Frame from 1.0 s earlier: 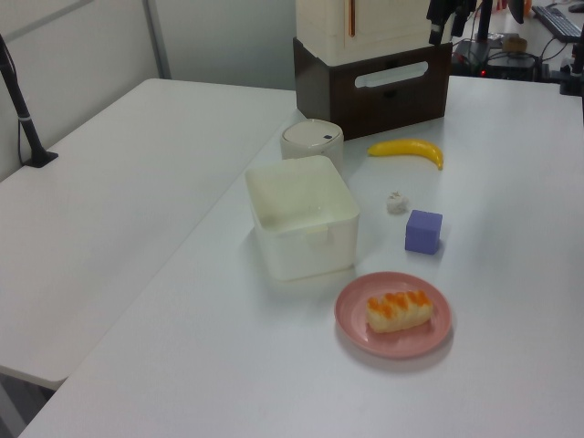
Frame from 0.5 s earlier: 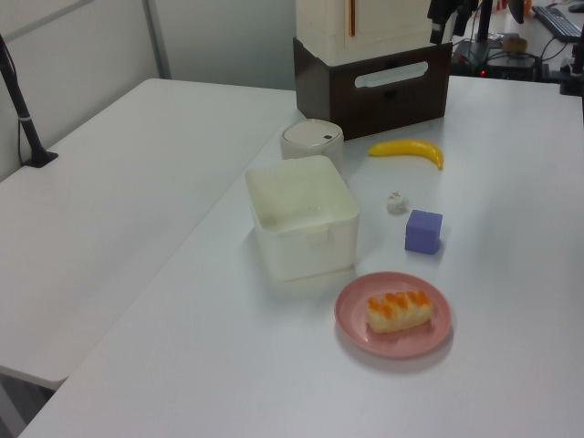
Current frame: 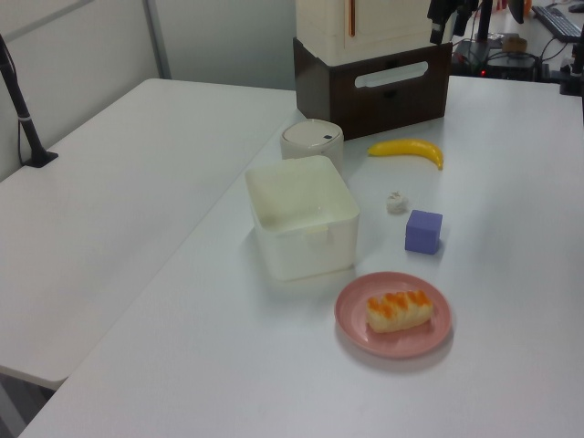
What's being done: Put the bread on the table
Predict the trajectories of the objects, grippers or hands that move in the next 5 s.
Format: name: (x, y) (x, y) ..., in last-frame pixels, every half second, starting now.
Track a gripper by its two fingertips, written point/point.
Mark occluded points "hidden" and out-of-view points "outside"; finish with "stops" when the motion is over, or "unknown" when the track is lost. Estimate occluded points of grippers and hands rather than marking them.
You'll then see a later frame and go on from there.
gripper: (458, 35)/(436, 44) (458, 35)/(436, 44) (458, 36)/(436, 44) (457, 37)/(436, 49) (437, 83)/(425, 106) (420, 144)/(419, 175) (437, 207)/(449, 247) (435, 250)/(451, 291) (423, 265)/(442, 306) (395, 285)/(415, 323) (400, 304)/(408, 318)

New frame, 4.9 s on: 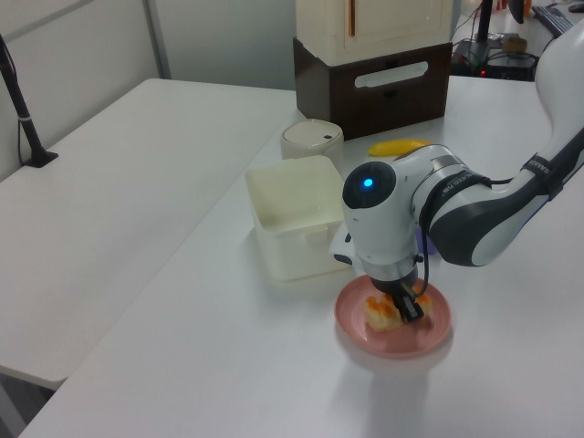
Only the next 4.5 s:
bread loaf with orange top: (398, 309) (386, 272) (395, 168) (421, 166) (442, 171) (450, 184) (454, 196) (457, 200) stops
gripper: (399, 301)/(409, 320) (391, 282)/(394, 291) (401, 168)/(401, 172) (432, 166)/(432, 169) (452, 173)/(451, 176) (458, 173)/(457, 183) (456, 159)/(454, 188) (442, 136)/(432, 161) (428, 55)/(408, 66) (445, 27)/(426, 36)

